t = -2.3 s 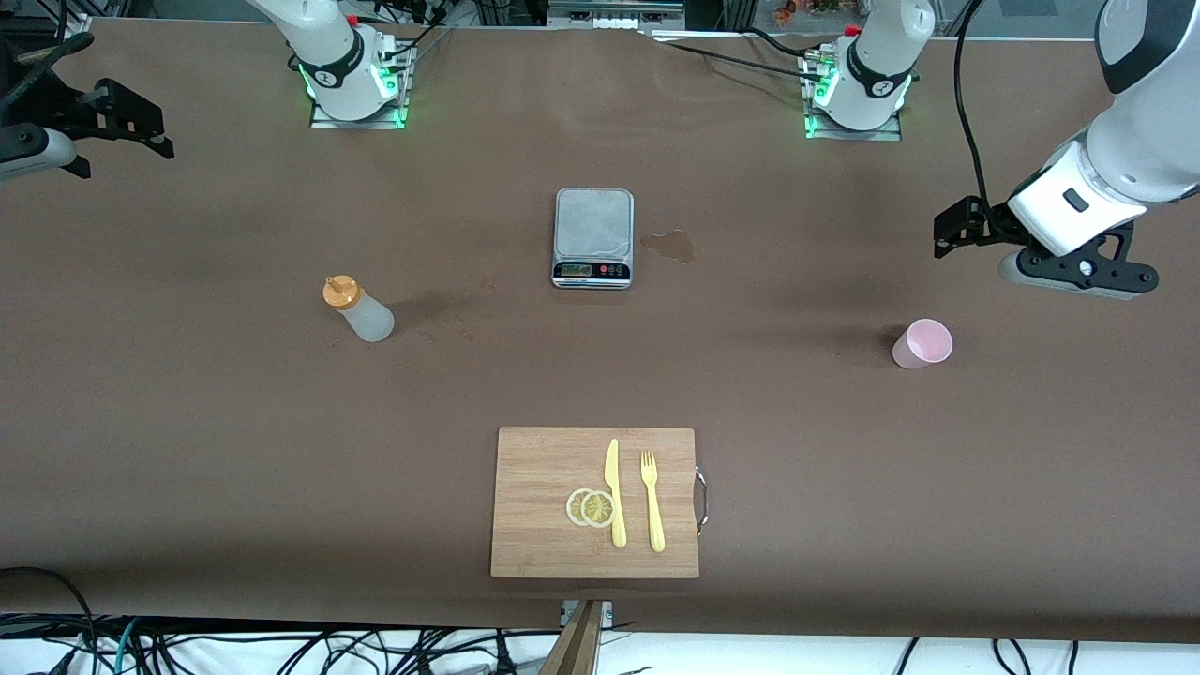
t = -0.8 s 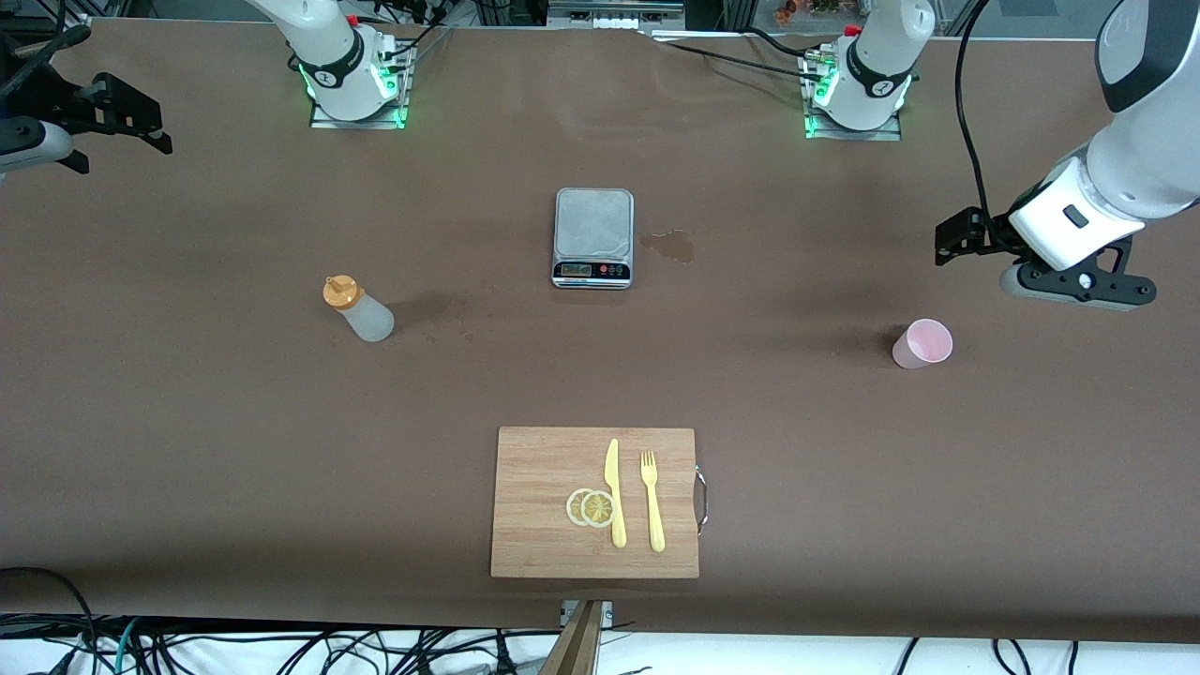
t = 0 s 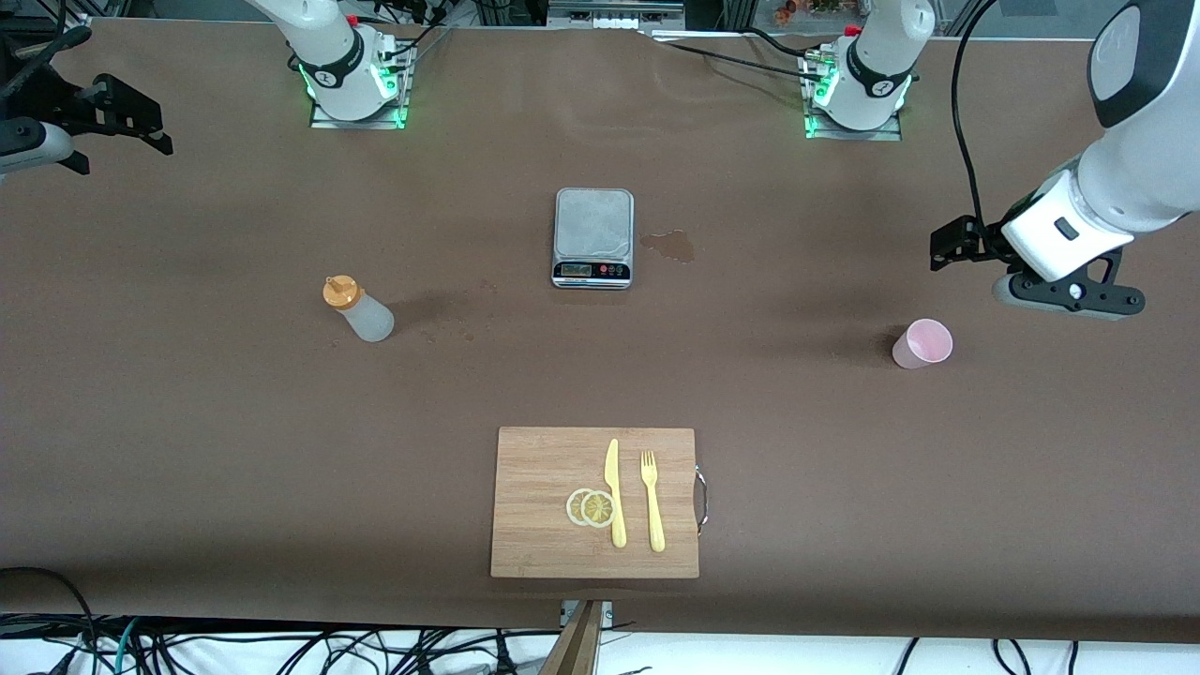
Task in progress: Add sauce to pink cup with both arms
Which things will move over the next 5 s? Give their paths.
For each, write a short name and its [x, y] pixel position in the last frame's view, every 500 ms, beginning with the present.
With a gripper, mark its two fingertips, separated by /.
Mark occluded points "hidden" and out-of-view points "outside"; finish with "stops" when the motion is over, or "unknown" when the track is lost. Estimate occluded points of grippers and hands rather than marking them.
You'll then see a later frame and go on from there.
pink cup: [923, 343] [923, 343] [923, 343] [922, 343] [914, 339] [859, 320] [719, 258] [615, 215] [598, 213] stops
robot's left gripper: [935, 263]/[1004, 274] [935, 307]/[999, 317] [950, 334]/[1003, 347] [929, 340]/[963, 349] [945, 346]/[947, 346] [884, 322]/[885, 322] [731, 250]/[733, 250] [630, 202]/[632, 203] [620, 209]/[622, 209] [608, 213]/[643, 213] [649, 225]/[707, 219]
robot's right gripper: [89, 166]/[166, 149] [90, 165]/[167, 147] [94, 158]/[169, 141] [100, 161]/[175, 143] [122, 169]/[196, 149] [130, 173]/[202, 144] [155, 199]/[198, 142] [189, 232]/[204, 170] [253, 284]/[258, 227] [304, 320]/[308, 269] [339, 328]/[342, 279]

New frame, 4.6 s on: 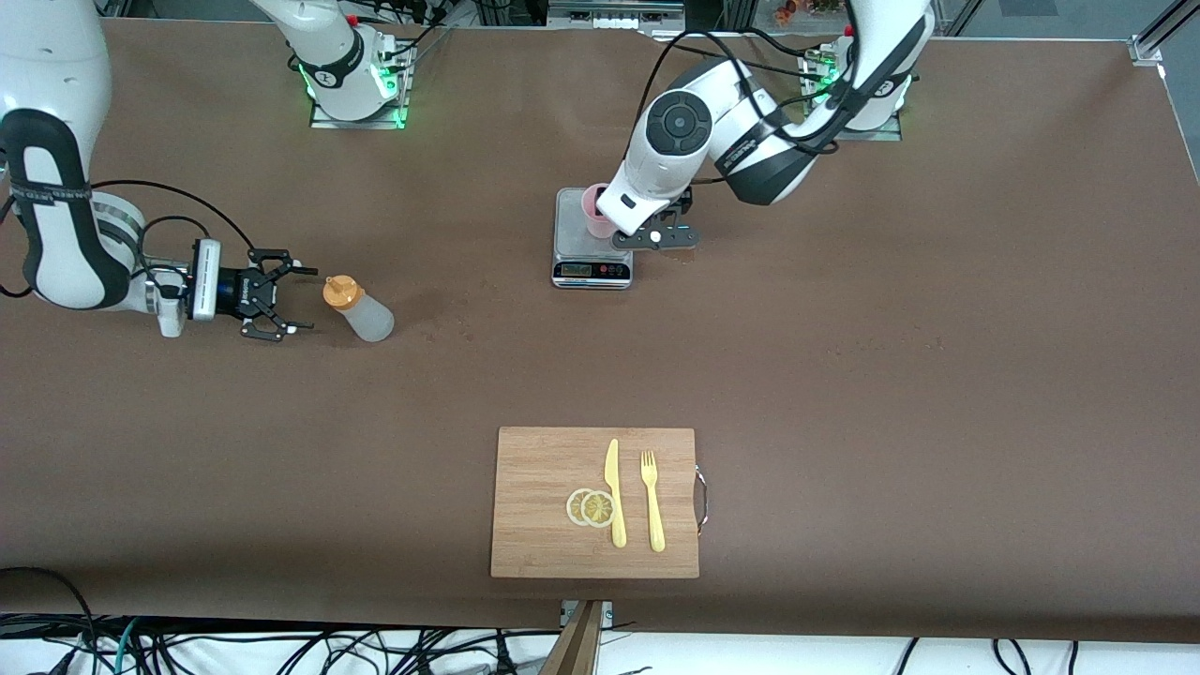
sauce bottle with orange cap: [360, 309] [360, 309] [360, 309] [369, 309] [357, 303] [404, 271] [460, 235] [494, 208] [510, 189] [524, 179] [532, 176]
robot's left gripper: [613, 213]/[659, 211] [674, 237]/[733, 231] [798, 255]/[867, 264] [925, 246]/[999, 257] [942, 230]/[1013, 238] [949, 213]/[1023, 222] [964, 213]/[1039, 221] stops
robot's right gripper: [313, 324]/[316, 274] [349, 328]/[352, 280] [372, 332]/[375, 286] [394, 322]/[395, 299] [387, 316]/[386, 297] [422, 290]/[420, 273] [462, 249]/[462, 233] [492, 223]/[495, 208] [504, 210]/[508, 196] [515, 196]/[519, 182] [517, 194]/[521, 180]

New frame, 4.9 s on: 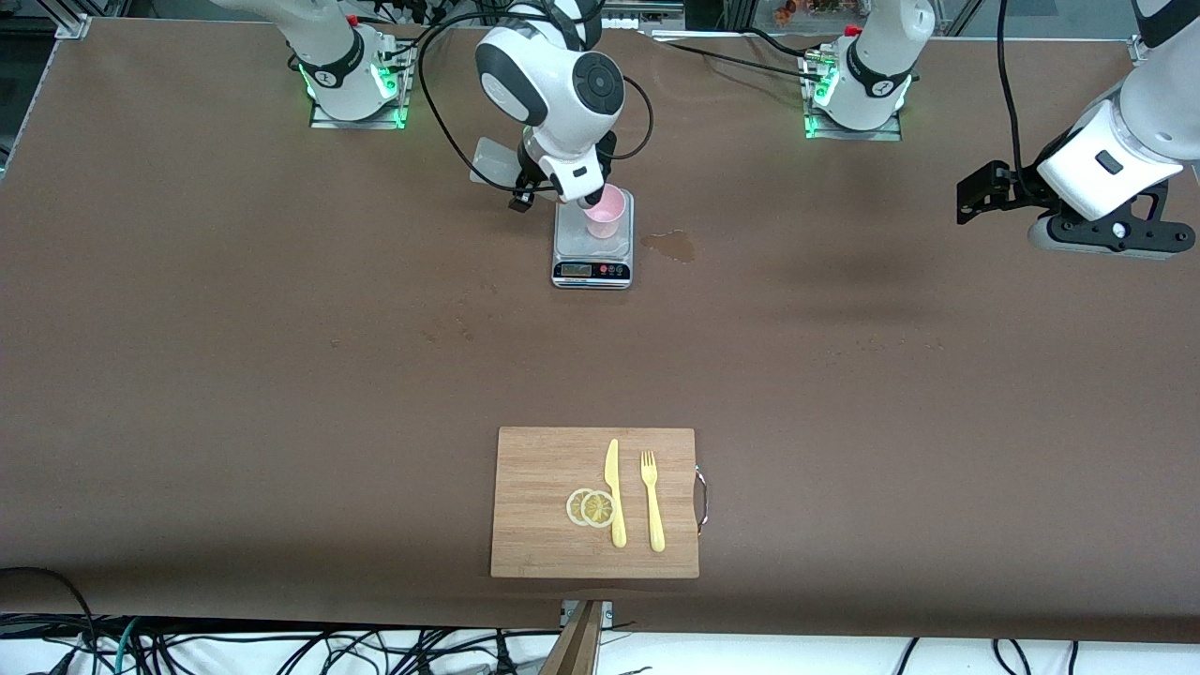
sauce bottle with orange cap: [531, 176] [536, 176] [518, 163] [447, 178] [339, 213] [286, 251] [300, 293] [324, 311] [354, 314] [364, 315] [367, 315]
robot's right gripper: [517, 193]/[521, 180] [522, 195]/[526, 183] [518, 186]/[523, 174] [462, 185]/[468, 170] [357, 233]/[360, 215] [293, 274]/[293, 257] [323, 312]/[322, 298] [354, 312]/[353, 300] [381, 318]/[380, 302] [375, 340]/[374, 293] [315, 338]/[314, 290]

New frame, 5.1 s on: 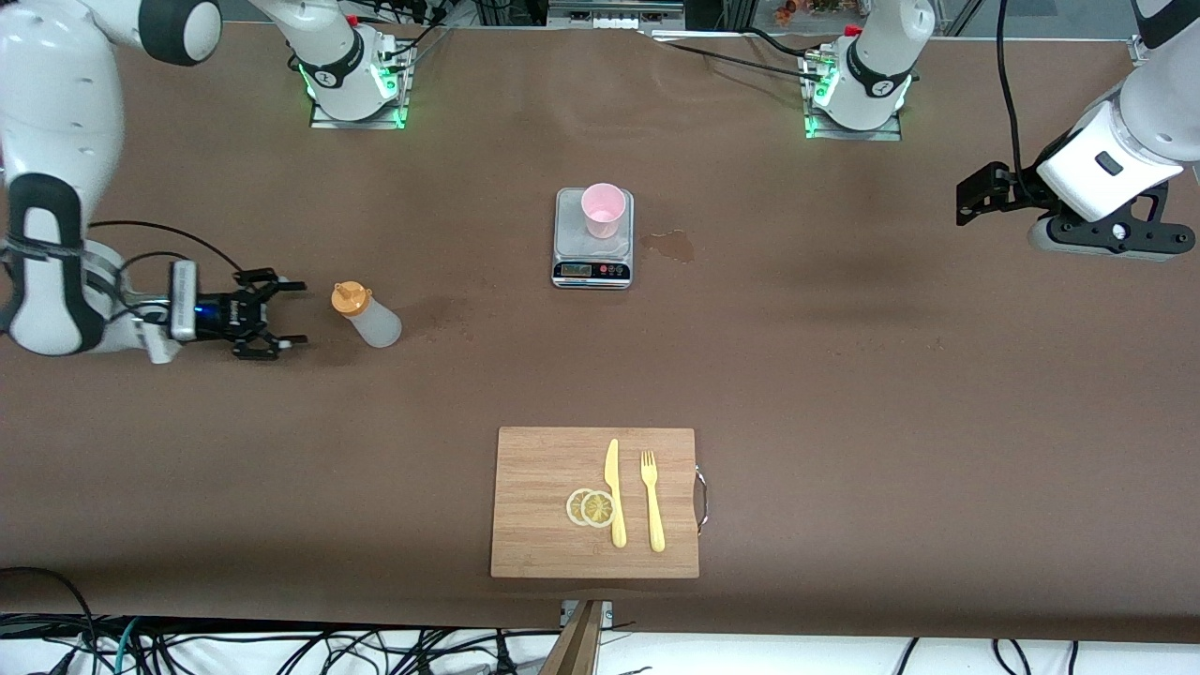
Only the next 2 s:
robot's right gripper: [305, 336]/[304, 287] [197, 314]/[200, 255] [141, 265]/[163, 205] [72, 204]/[134, 159] [75, 183]/[155, 164]

